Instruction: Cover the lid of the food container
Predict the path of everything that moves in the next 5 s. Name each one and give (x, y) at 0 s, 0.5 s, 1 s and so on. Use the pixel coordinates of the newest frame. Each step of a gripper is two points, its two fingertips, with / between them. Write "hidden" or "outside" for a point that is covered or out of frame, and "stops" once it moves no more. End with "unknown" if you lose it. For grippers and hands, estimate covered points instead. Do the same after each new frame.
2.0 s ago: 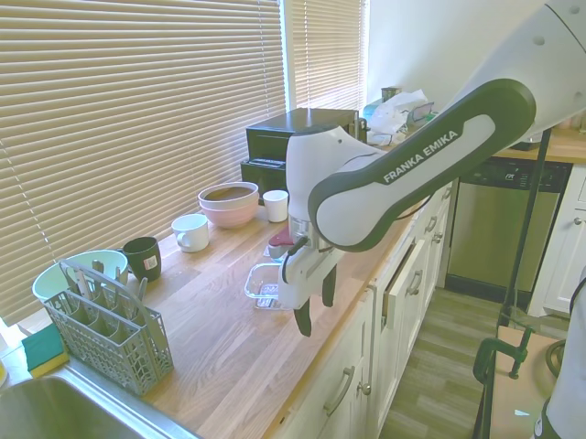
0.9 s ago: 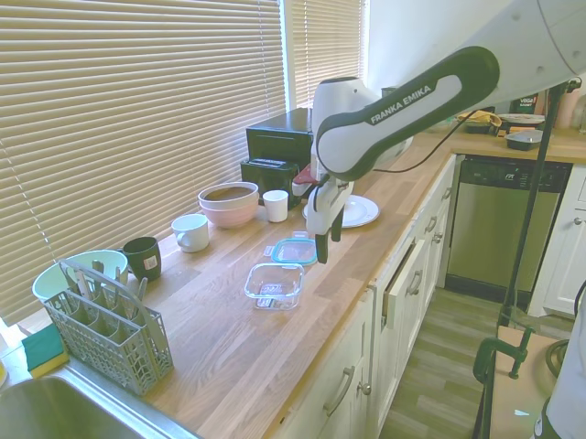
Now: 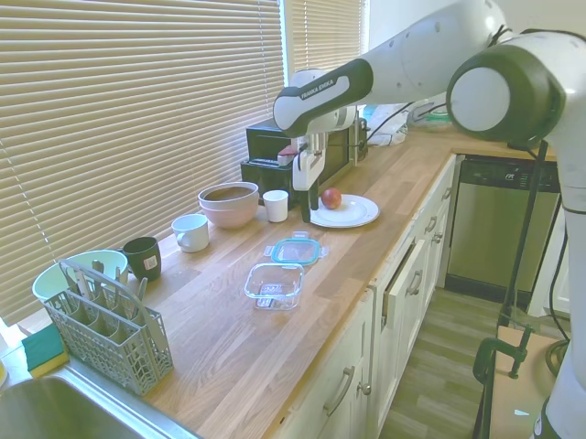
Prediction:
clear lid with teal rim: (296, 251) (296, 251) (296, 251) (296, 251) (296, 251) (296, 251) (296, 252) (295, 254) (293, 257) (291, 259) (282, 256)
gripper: (315, 209)/(307, 220) (303, 215)/(296, 225) (298, 217)/(292, 226) (301, 222)/(295, 229) (306, 229)/(299, 236) (304, 236)/(298, 243) (302, 237)/(296, 244) (302, 238)/(296, 244) (300, 241)/(297, 245) (296, 243)/(295, 245) (289, 242)/(289, 242)

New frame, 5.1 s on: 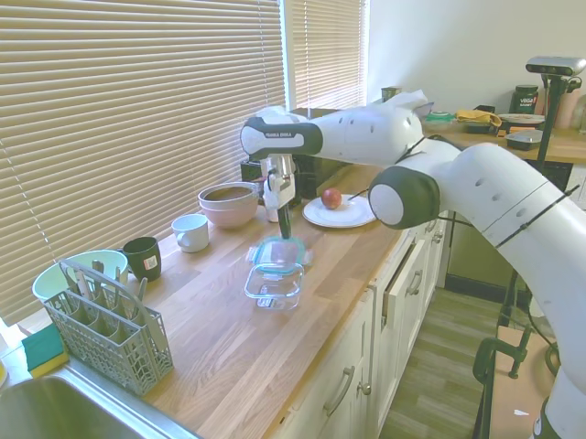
clear lid with teal rim: (279, 255) (268, 252) (273, 245) (285, 244) (284, 235) (274, 239) (275, 256) (279, 268) (289, 270) (300, 271) (304, 272)
clear glass food container: (274, 285) (274, 287) (275, 288) (275, 288) (275, 288) (275, 288) (277, 288) (281, 287) (289, 284) (298, 281) (302, 279)
gripper: (286, 236)/(286, 236) (273, 224)/(273, 224) (277, 218)/(277, 218) (290, 216)/(290, 216) (286, 208)/(286, 208) (274, 217)/(274, 217) (268, 254)/(268, 254) (272, 281)/(272, 281) (290, 281)/(290, 281) (305, 277)/(305, 277) (308, 283)/(308, 283)

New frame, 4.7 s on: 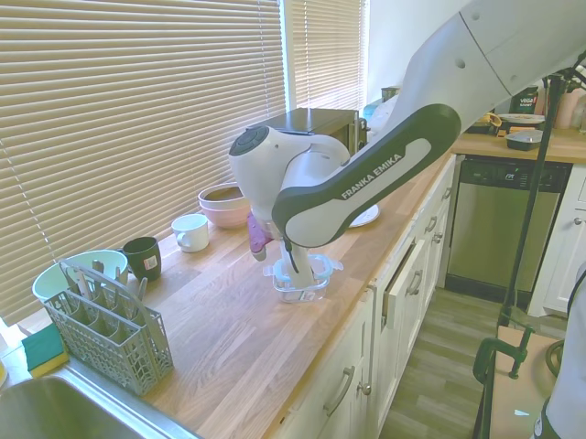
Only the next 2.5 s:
gripper: (307, 277)/(307, 277) (308, 284)/(308, 284) (307, 282)/(307, 282) (307, 280)/(307, 280) (307, 276)/(308, 283) (308, 256)/(309, 272)

